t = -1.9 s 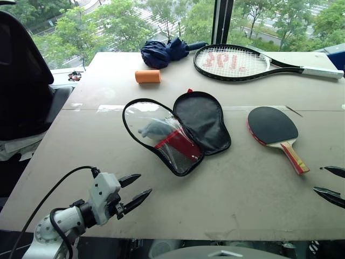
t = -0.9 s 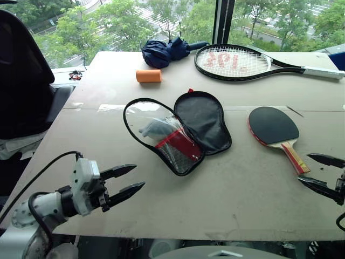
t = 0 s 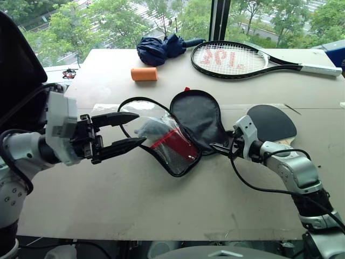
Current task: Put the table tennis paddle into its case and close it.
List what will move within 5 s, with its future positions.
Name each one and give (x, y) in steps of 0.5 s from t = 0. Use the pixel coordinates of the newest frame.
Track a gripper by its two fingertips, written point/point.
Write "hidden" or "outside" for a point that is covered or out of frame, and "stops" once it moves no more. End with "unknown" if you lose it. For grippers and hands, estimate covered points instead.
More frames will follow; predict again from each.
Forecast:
table tennis paddle: (275, 133) (275, 133) (275, 133) (275, 133) (274, 133) (262, 129) (221, 125) (212, 128) (212, 129) (212, 129) (215, 131)
red and black paddle case: (174, 130) (177, 138) (197, 149) stops
blue plush whale keychain: (153, 128) (152, 133) (157, 137) stops
left gripper: (140, 115)/(147, 139) (142, 119)/(149, 142) (146, 121)/(153, 143) (149, 119)/(155, 142) (151, 124)/(155, 147) (146, 128)/(148, 150) (140, 129)/(142, 151) (139, 129)/(141, 152) (138, 129)/(140, 152) (139, 142)/(141, 164) (146, 176)/(150, 196)
right gripper: (221, 132)/(209, 145) (227, 139)/(224, 141) (248, 147)/(245, 150) (292, 134)/(271, 147) (296, 150)/(277, 160) (280, 152)/(272, 156) (239, 149)/(231, 152) (229, 149)/(222, 153) (229, 149)/(221, 153) (233, 135)/(216, 148) (283, 158)/(270, 180)

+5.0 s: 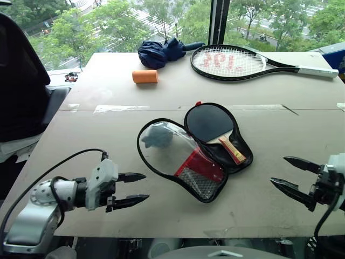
table tennis paddle: (215, 131) (217, 131) (222, 127) (223, 126) (222, 126) (221, 125) (221, 127) (221, 140) (225, 151) stops
red and black paddle case: (195, 150) (199, 150) (224, 129) (226, 132) (226, 132) (224, 131) (224, 133) (222, 147) (225, 160) stops
blue plush whale keychain: (157, 137) (162, 133) hidden hidden (173, 115) (173, 115) (173, 115) (173, 115) (175, 119) stops
left gripper: (146, 176)/(150, 196) (169, 151)/(173, 165) (203, 112)/(210, 126) (210, 110)/(217, 124) (178, 107)/(181, 127) (154, 117)/(158, 138) (151, 120)/(156, 140) (155, 119)/(159, 140) (157, 119)/(160, 139) (157, 121)/(159, 141) (155, 120)/(159, 138)
right gripper: (283, 158)/(270, 180) (295, 160)/(288, 190) (319, 150)/(312, 183) (314, 142)/(302, 170) (269, 122)/(256, 136) (246, 125)/(238, 134) (238, 133)/(235, 137) (235, 153)/(232, 155) (236, 168)/(233, 170) (244, 168)/(241, 170) (250, 152)/(245, 158)

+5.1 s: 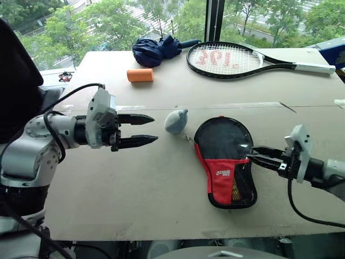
blue plush whale keychain: (177, 121) (177, 121) (189, 111) (202, 99) (227, 103) (252, 106) (275, 117) (275, 133) (271, 122) (272, 118) (274, 119)
left gripper: (155, 120)/(158, 138) (165, 106)/(172, 117) (184, 102)/(189, 110) (200, 93)/(203, 97) (226, 98)/(228, 101) (251, 102)/(254, 106) (272, 110)/(275, 117) (280, 105)/(285, 128) (263, 91)/(266, 113) (232, 128)/(231, 146) (229, 140)/(230, 157)
right gripper: (251, 148)/(246, 155) (226, 148)/(219, 161) (226, 147)/(218, 161) (226, 147)/(218, 161) (227, 147)/(218, 161) (227, 147)/(218, 161) (225, 147)/(217, 162) (220, 149)/(212, 165) (225, 153)/(217, 168) (258, 139)/(240, 150) (267, 123)/(260, 128)

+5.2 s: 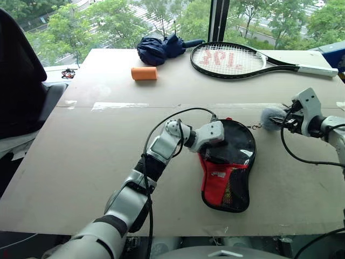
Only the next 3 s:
table tennis paddle: (227, 155) (229, 156) (232, 156) (233, 157) stops
red and black paddle case: (227, 164) (229, 164) (231, 165) (232, 166) stops
blue plush whale keychain: (274, 119) (283, 140) (293, 166) (285, 216) (286, 203) (288, 180) (288, 181)
left gripper: (228, 145)/(230, 162) (230, 148)/(233, 167) (231, 151)/(235, 169) (231, 151)/(235, 169) (230, 150)/(234, 168) (221, 135)/(228, 152) (197, 101)/(210, 117)
right gripper: (271, 117)/(268, 119) (283, 136)/(280, 139) (294, 161)/(290, 164) (288, 215)/(284, 219) (289, 201)/(285, 205) (301, 158)/(293, 168) (316, 139)/(302, 157)

